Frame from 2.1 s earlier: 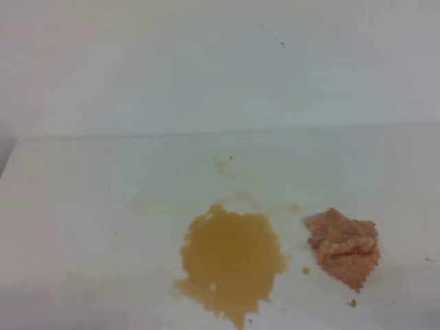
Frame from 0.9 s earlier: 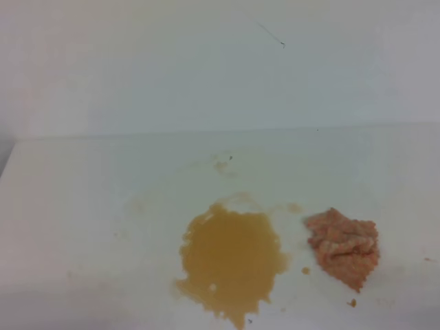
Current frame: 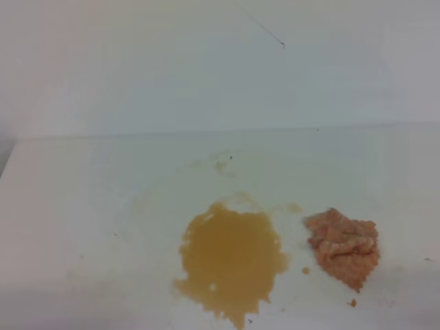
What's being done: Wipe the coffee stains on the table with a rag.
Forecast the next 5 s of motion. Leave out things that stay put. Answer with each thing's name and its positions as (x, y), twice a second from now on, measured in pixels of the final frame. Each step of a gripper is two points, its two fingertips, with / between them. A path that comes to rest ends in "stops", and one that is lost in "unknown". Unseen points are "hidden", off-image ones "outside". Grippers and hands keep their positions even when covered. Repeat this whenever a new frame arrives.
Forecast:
orange-pink rag: (345, 247) (345, 247) (345, 247) (345, 247) (345, 247) (345, 247) (345, 247) (345, 247) (347, 247) (295, 234) (190, 291)
robot's right gripper: outside outside outside outside outside outside (347, 205)/(374, 192) (325, 235)/(368, 220) (339, 249)/(361, 238) (288, 231)/(292, 227) (198, 281)/(202, 275)

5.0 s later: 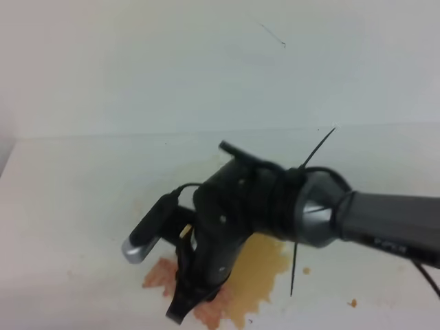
orange-pink rag: (190, 291) (209, 258) (228, 225) (254, 217) (245, 175) (239, 307) (254, 279) (270, 251) (279, 226) (294, 174) (271, 202)
robot's right gripper: (198, 281)/(202, 275) (201, 282)/(204, 276) (237, 223)/(241, 220) (256, 199)/(260, 195) (250, 174)/(254, 169) (248, 287)/(251, 282) (260, 303)/(263, 298) (283, 256)/(286, 253) (287, 208)/(290, 205) (304, 177)/(308, 175) (264, 219)/(268, 217)

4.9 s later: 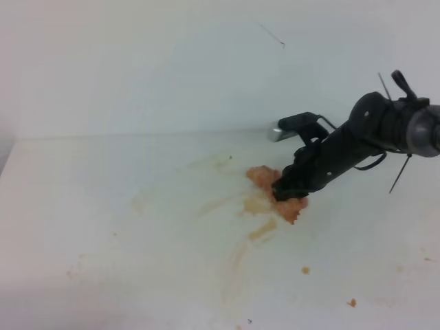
orange-pink rag: (278, 192) (240, 243) (225, 297) (248, 263) (343, 234) (359, 231) (356, 241) stops
robot's right gripper: (275, 210)/(279, 208) (241, 254)/(244, 251) (239, 317)/(241, 313) (256, 264)/(259, 259) (356, 210)/(362, 207) (351, 209)/(386, 193) (395, 149)/(401, 146) outside outside outside outside

